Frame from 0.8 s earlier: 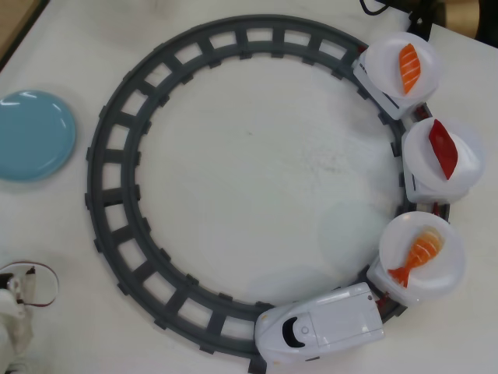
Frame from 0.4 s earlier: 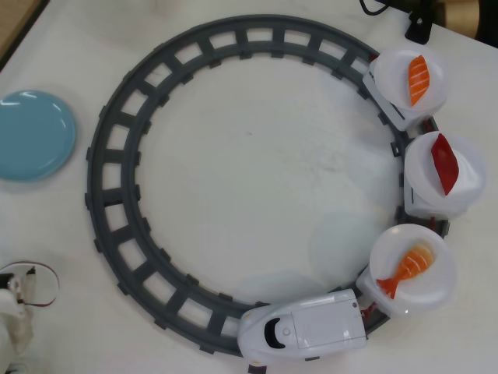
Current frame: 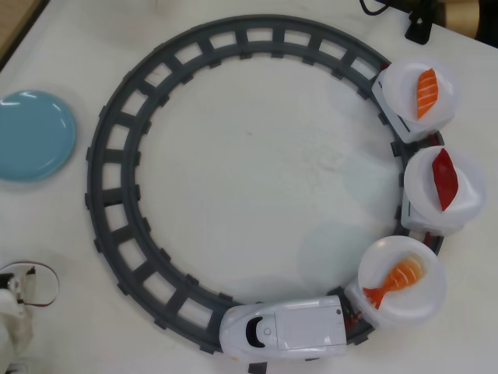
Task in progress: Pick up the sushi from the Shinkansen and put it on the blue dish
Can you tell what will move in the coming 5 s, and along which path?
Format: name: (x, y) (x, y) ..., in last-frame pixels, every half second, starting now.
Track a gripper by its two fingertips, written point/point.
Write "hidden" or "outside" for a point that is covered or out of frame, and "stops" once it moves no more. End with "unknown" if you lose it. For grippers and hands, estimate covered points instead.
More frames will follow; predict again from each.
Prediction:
shrimp sushi: (398, 280) (381, 291) (365, 303) (346, 311) (326, 317) (303, 322) (280, 324) (259, 323) (237, 319) (217, 313) (205, 309)
red tuna sushi: (445, 179) (442, 197) (438, 214) (431, 232) (421, 249) (409, 265) (394, 280) (378, 292) (361, 302) (343, 311) (324, 316)
orange salmon sushi: (426, 93) (433, 109) (440, 125) (445, 144) (447, 162) (447, 181) (444, 200) (438, 218) (431, 235) (422, 251) (410, 267)
white toy Shinkansen train with plates: (384, 234) (375, 244) (366, 255) (355, 264) (343, 271) (329, 277) (314, 283) (300, 286) (286, 288) (271, 288) (256, 286)
white robot gripper: (31, 270)/(28, 285) (31, 270)/(28, 285) (31, 270)/(28, 285) (24, 258)/(22, 283) (14, 240)/(14, 280) outside (80, 200)/(68, 247) (149, 201)/(125, 257) (206, 228)/(178, 287) (225, 257)/(198, 312) (206, 270)/(186, 312)

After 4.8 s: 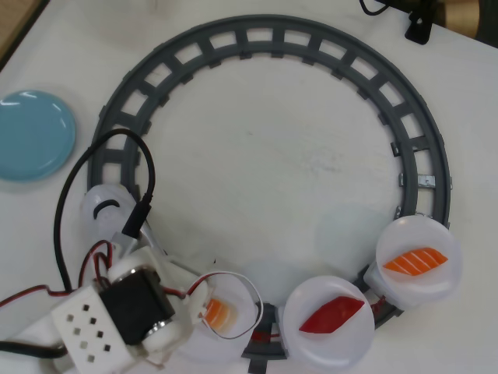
shrimp sushi: (205, 309) hidden hidden hidden (51, 181) (16, 160) (3, 149) stops
red tuna sushi: (332, 315) (311, 319) (290, 321) (268, 320) (246, 319) (226, 314) (206, 306) (187, 297) (171, 285) (155, 270) (140, 256)
orange salmon sushi: (416, 261) (402, 276) (387, 289) (369, 300) (351, 311) (332, 319) (311, 323) (289, 326) (267, 325) (245, 321) (223, 317)
white toy Shinkansen train with plates: (262, 288) (248, 285) (234, 281) (220, 275) (207, 270) (195, 261) (184, 252) (175, 242) (167, 232) (161, 220) (155, 208)
white robot gripper: (213, 266)/(190, 316) (196, 274)/(180, 306) (165, 262)/(155, 284) (113, 219)/(106, 243) (62, 177)/(58, 202) (19, 147)/(17, 173) (5, 132)/(6, 160) (1, 123)/(3, 158) (2, 136)/(3, 174) (5, 180)/(4, 212) (9, 223)/(5, 250)

